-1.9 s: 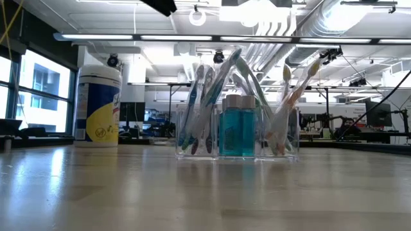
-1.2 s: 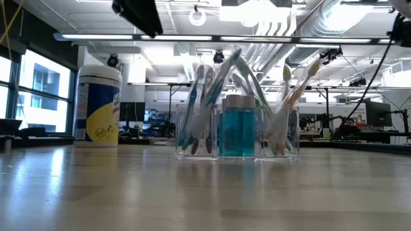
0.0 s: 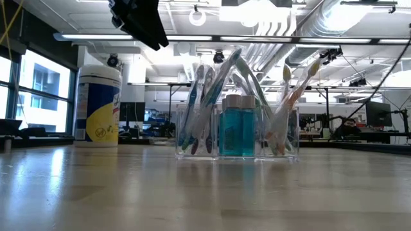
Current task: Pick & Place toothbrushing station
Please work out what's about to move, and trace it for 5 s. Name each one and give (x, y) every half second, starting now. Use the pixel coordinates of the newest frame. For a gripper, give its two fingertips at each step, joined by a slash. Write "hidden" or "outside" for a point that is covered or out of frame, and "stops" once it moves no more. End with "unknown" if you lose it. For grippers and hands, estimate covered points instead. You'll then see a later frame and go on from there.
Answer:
wrapped orange toothbrush: hidden (347, 8) (313, 39) (300, 35) (287, 32) (304, 32) (321, 50) (314, 61) (300, 63) (290, 59) (284, 48)
robot's left gripper: (159, 47)/(166, 44) (162, 38)/(170, 33) (166, 22)/(177, 15) (167, 22)/(178, 15) (172, 23)/(184, 16) (173, 23)/(185, 15) (173, 22)/(184, 14) (174, 22)/(185, 13) (174, 22)/(185, 13) (174, 21)/(185, 13) (177, 16)/(189, 6)
robot's right gripper: outside outside (302, 6)/(301, 8) (268, 16)/(267, 17) (266, 12)/(266, 13) outside (321, 31)/(321, 32) (298, 44)/(298, 45) (286, 50)/(286, 51) (277, 45)/(277, 46) (272, 32)/(272, 33)

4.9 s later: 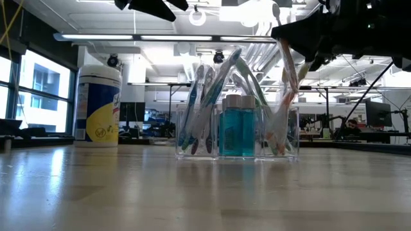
wrapped orange toothbrush: (285, 49) (278, 47) (279, 40) (280, 39) (280, 41) (278, 45) (275, 50) (272, 51) (269, 52) stops
robot's left gripper: (174, 18)/(186, 8) outside (233, 9)/outside (258, 5)/outside (267, 7)/outside (278, 2)/outside (279, 1)/outside (277, 3)/(278, 2) (277, 7)/(277, 5) (276, 9)/(277, 8) (276, 11)/(276, 9)
robot's right gripper: (273, 32)/(272, 33) (263, 32)/(263, 33) (267, 11)/(266, 12) (267, 12)/(266, 13) (266, 13)/(266, 14) (264, 18)/(264, 19) (267, 17)/(264, 22) (279, 2)/(272, 13) (276, 1)/(266, 16) outside/(264, 17) (272, 9)/(265, 18)

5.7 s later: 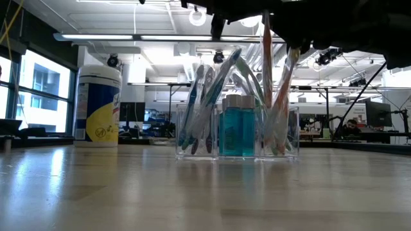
wrapped orange toothbrush: (267, 53) (266, 55) (263, 62) (261, 66) (260, 75) (260, 76) (259, 77) (252, 78) (240, 85) (243, 88) (243, 89)
clear toothbrush holder: (238, 132) (238, 132) (238, 132) (238, 132) (238, 132) (238, 132) (237, 132) (228, 132) (212, 132) stops
robot's left gripper: (275, 12)/(276, 10) (275, 13)/(276, 12) (272, 20)/(272, 19) (269, 25)/(270, 24) (262, 37)/(263, 36) (262, 42)/(263, 41) (258, 47)/(259, 46) (258, 40)/(259, 39) (250, 51)/(250, 51) (253, 52)/(254, 51) (253, 58)/(255, 57)
robot's right gripper: (277, 5)/(267, 15) (275, 11)/(266, 19) (274, 14)/(265, 22) (269, 21)/(263, 28) (269, 24)/(263, 30) (269, 26)/(263, 32) (269, 27)/(263, 32) (269, 26)/(263, 32) (273, 16)/(265, 23) (275, 14)/(266, 21) outside/(262, 3)

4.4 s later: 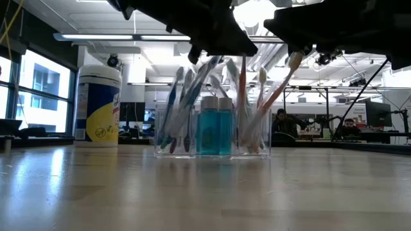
wrapped orange toothbrush: (243, 87) (243, 89) (242, 90) (241, 92) (240, 94) (243, 94) stops
robot's left gripper: (253, 50)/(254, 50) (254, 57)/(255, 56) (251, 61)/(255, 58) (248, 65)/(251, 62) (244, 68)/(248, 66) (246, 65)/(249, 63) (243, 69)/(246, 67) (241, 69)/(250, 65) (240, 51)/(251, 43) outside (189, 15)/(195, 10)
robot's right gripper: (275, 15)/(266, 22) outside/(263, 5) outside/(249, 3) outside outside outside outside outside outside outside outside

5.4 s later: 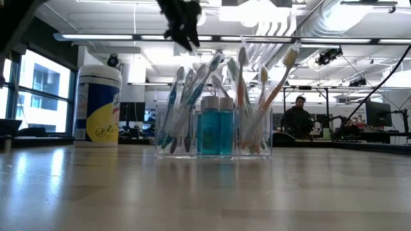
robot's left gripper: (191, 46)/(198, 42) (181, 88)/(184, 89) (179, 99)/(176, 101) (177, 120)/(172, 122) (179, 128)/(174, 131) (177, 141)/(172, 143) (179, 135)/(175, 138) (181, 137)/(179, 139) (171, 148)/(170, 150) (168, 142)/(168, 142) (186, 95)/(186, 95)

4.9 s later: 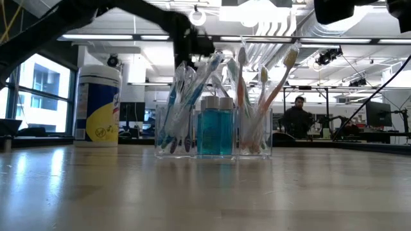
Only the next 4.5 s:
wrapped blue toothbrush: hidden (186, 44) (169, 31) (151, 17) (141, 10) (158, 27) (169, 43) (169, 74) (173, 100) (174, 105)
robot's left gripper: (183, 108)/(183, 108) (188, 47)/(188, 47) outside outside outside (159, 17)/(159, 17) (168, 35)/(168, 35) (168, 69)/(168, 69) (173, 93)/(173, 93) (172, 103)/(173, 102)

